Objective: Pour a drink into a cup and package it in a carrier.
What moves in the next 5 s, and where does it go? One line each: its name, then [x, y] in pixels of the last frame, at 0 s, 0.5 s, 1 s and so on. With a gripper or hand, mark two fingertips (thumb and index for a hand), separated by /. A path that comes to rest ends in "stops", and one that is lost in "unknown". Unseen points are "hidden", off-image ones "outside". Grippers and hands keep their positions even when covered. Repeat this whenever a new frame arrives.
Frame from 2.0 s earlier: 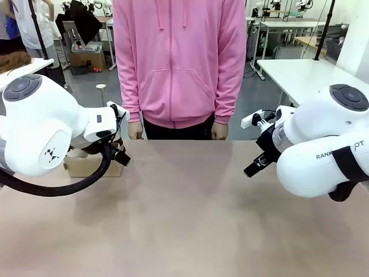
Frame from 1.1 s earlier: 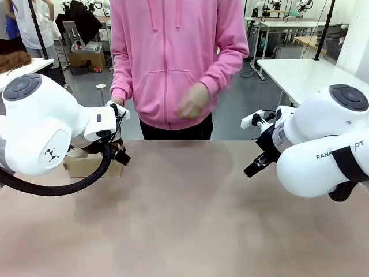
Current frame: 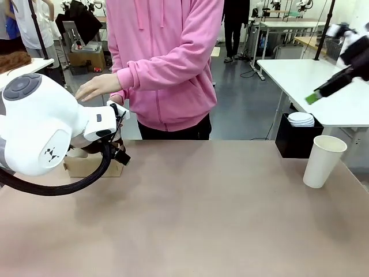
white paper cup: [323, 161] [323, 161] [323, 161] [323, 161] [323, 161] [323, 161] [322, 161] [321, 160] [319, 160] [317, 160] [315, 159]
glass French press: [104, 133] [104, 133] [104, 133] [104, 133] [104, 133] [104, 133] [104, 133] [107, 129] [121, 110] [136, 92] [145, 73]
hand on the left: [118, 115]/[112, 125] [118, 115]/[112, 125] [118, 115]/[112, 125] [118, 115]/[112, 125] [118, 115]/[112, 125] [118, 115]/[112, 125] [118, 115]/[112, 125] [119, 111]/[114, 121] [129, 91]/[124, 100] [138, 71]/[134, 78] [142, 51]/[138, 58]
hand on the right: [82, 100]/[75, 98] [88, 108]/[80, 106] [90, 108]/[81, 107] [90, 109]/[81, 107] [93, 112]/[83, 110] [96, 115]/[86, 113] [98, 116]/[88, 114] [102, 113]/[91, 111] [118, 92]/[107, 90] [133, 70]/[122, 70] [142, 48]/[130, 50]
robot's right gripper: [318, 96]/[310, 102] [340, 112]/[339, 121] [339, 116]/[337, 125] [358, 115]/[357, 125] outside [350, 153]/[354, 167] [337, 153]/[341, 165] [325, 151]/[327, 163] [315, 151]/[316, 162] [308, 153]/[309, 163] [307, 153]/[309, 162]

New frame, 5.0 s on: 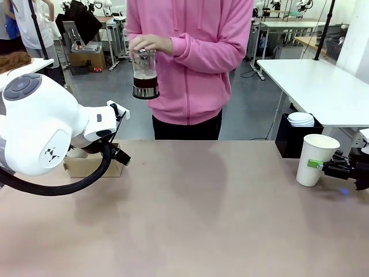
white paper cup: [315, 159] [307, 136] [246, 115] [224, 123] stops
glass French press: [145, 73] [125, 70] [132, 84] [161, 83] [193, 92] [197, 98] [198, 99] [200, 98] [202, 96] stops
hand on the left: [142, 51]/[138, 58] [118, 51]/[115, 59] [125, 62]/[122, 70] [149, 59]/[150, 69] [185, 72]/[184, 80] [199, 77]/[194, 85] [206, 78]/[200, 84] [210, 77]/[204, 83] [213, 76]/[208, 81] [217, 75]/[213, 79] [213, 77]/[208, 81]
hand on the right: [142, 48]/[130, 50] [121, 42]/[106, 42] [132, 57]/[116, 56] [170, 54]/[156, 50] [192, 58]/[199, 65] [204, 69]/[213, 77] [206, 73]/[219, 82] [210, 74]/[223, 84] [213, 75]/[226, 85] [216, 75]/[229, 86] [212, 73]/[226, 85]
robot's right gripper: [307, 153]/[309, 162] [303, 131]/[299, 137] [243, 111]/[237, 115] [222, 119]/[214, 124] stops

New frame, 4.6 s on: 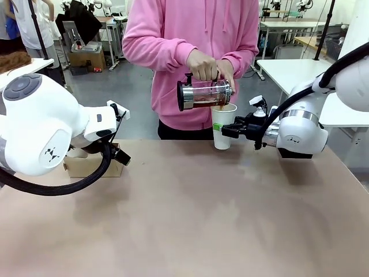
glass French press: [205, 94] [203, 97] [201, 101] [177, 106] [144, 112] hidden hidden hidden hidden hidden hidden
hand on the left: [217, 74]/[213, 79] [212, 77]/[207, 82] [206, 80]/[201, 85] [171, 87]/[168, 95] [138, 91]/[135, 100] outside outside [156, 140]/[151, 146] [176, 135]/[173, 141] [197, 129]/[195, 137] [210, 123]/[211, 140]
hand on the right: [217, 76]/[230, 87] [211, 73]/[225, 84] [205, 70]/[220, 82] [173, 76]/[174, 81] [128, 94]/[116, 95] [125, 107]/[116, 109] [179, 111]/[177, 114] [234, 114]/[239, 119] [260, 105]/[265, 112] [286, 96]/[291, 104] [253, 92]/[256, 101]

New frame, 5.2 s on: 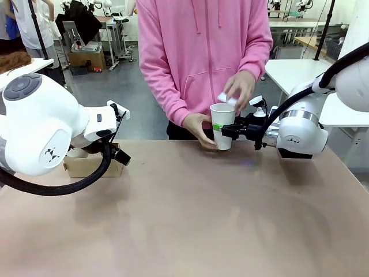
white paper cup: [223, 126] [222, 126] [222, 126] [222, 126] [221, 127] [222, 127] [222, 127] [223, 126] [239, 110] [253, 96] [259, 89]
glass French press: hidden hidden hidden hidden hidden hidden hidden hidden [146, 123] [179, 107] [234, 81]
white plastic lid: [229, 99] [225, 107] [225, 109] [225, 110] [226, 111] [226, 110] [226, 110] [227, 109] [243, 89] [257, 71] [264, 62]
hand on the left: [213, 121]/[216, 144] [213, 116]/[220, 141] [213, 115]/[220, 139] [214, 117]/[220, 140] [214, 119]/[219, 141] [184, 121]/[188, 136] [141, 118]/[139, 128] [113, 114]/[106, 119] [134, 106]/[127, 110] outside outside
hand on the right: [224, 92]/[227, 100] [209, 103]/[219, 111] [212, 105]/[216, 113] [213, 105]/[217, 113] [214, 105]/[218, 114] [218, 99]/[224, 104] [224, 107]/[228, 112] [230, 112]/[233, 118] outside outside outside
robot's right gripper: [221, 121]/[213, 126] [221, 121]/[213, 126] [221, 121]/[213, 126] [221, 123]/[213, 128] [221, 123]/[213, 128] [220, 122]/[213, 127] [220, 122]/[213, 127] [220, 122]/[213, 128] [236, 105]/[229, 111] [256, 80]/[251, 85] [259, 78]/[253, 83]

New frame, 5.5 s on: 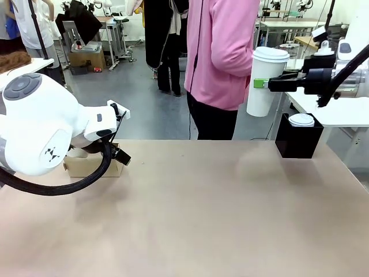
brown cardboard cup carrier: [93, 155] [93, 155] [93, 155] [93, 155] [93, 155] [93, 155] [93, 155] [93, 155] [95, 151] [119, 142] [162, 158]
white lidded cup: [74, 147] [74, 147] [74, 147] [74, 147] [74, 147] [74, 147] [74, 147] [74, 147] [76, 144] [99, 134] [142, 149]
hand on the left: outside outside [317, 46]/[321, 51] [317, 49]/[321, 53] [317, 53]/[321, 58] outside outside outside [251, 92]/[248, 97] [238, 86]/[235, 90] [218, 81]/[215, 85]
robot's left gripper: [129, 163]/[110, 150] [129, 163]/[110, 150] [119, 144]/[96, 133] [105, 108]/[76, 100] [97, 111]/[68, 106] [87, 119]/[77, 118] [85, 119]/[82, 119] [86, 121]/[86, 121] [87, 121]/[86, 121] [104, 98]/[104, 98] [161, 113]/[161, 113]

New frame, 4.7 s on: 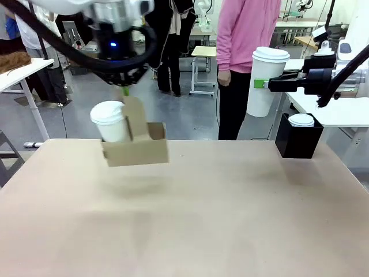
white paper cup: [265, 83] [265, 83] [265, 83] [265, 83] [265, 83] [258, 90] [247, 108] [239, 123] [238, 126] [224, 142] [217, 154]
white plastic lid: [271, 54] [271, 54] [271, 54] [271, 54] [271, 54] [264, 62] [253, 83] [245, 99] [244, 101] [229, 117] [221, 129]
brown cardboard cup carrier: [134, 137] [181, 173] [187, 184] [193, 194] stops
white lidded cup: [114, 129] [161, 162] [168, 176] [174, 188] stops
hand on the left: [229, 82]/[225, 86] [211, 81]/[209, 84] outside outside outside [167, 96]/[164, 99] [156, 107]/[153, 111] [151, 116]/[148, 120] [161, 122]/[158, 126] [163, 134]/[160, 138] [160, 140]/[157, 145]
hand on the right: outside outside outside outside outside [222, 101]/[224, 104] [215, 103]/[216, 107] [212, 108]/[213, 112] outside [231, 121]/[233, 127] [223, 127]/[225, 133]
robot's left gripper: [126, 94]/[125, 94] [179, 129]/[179, 129] [196, 154]/[195, 154] [199, 159]/[198, 159] [204, 159]/[192, 158] [206, 151]/[188, 149] [176, 118]/[142, 113] [121, 121]/[96, 116] [121, 121]/[96, 116] [92, 139]/[77, 131] [69, 159]/[67, 148]
robot's right gripper: [259, 79]/[254, 83] [259, 79]/[254, 83] [259, 79]/[254, 83] [259, 79]/[254, 83] [259, 79]/[254, 83] [252, 86]/[249, 91] [235, 102]/[239, 110] [227, 118]/[235, 130] [228, 118]/[235, 131] [211, 136]/[222, 149] [204, 149]/[217, 163]

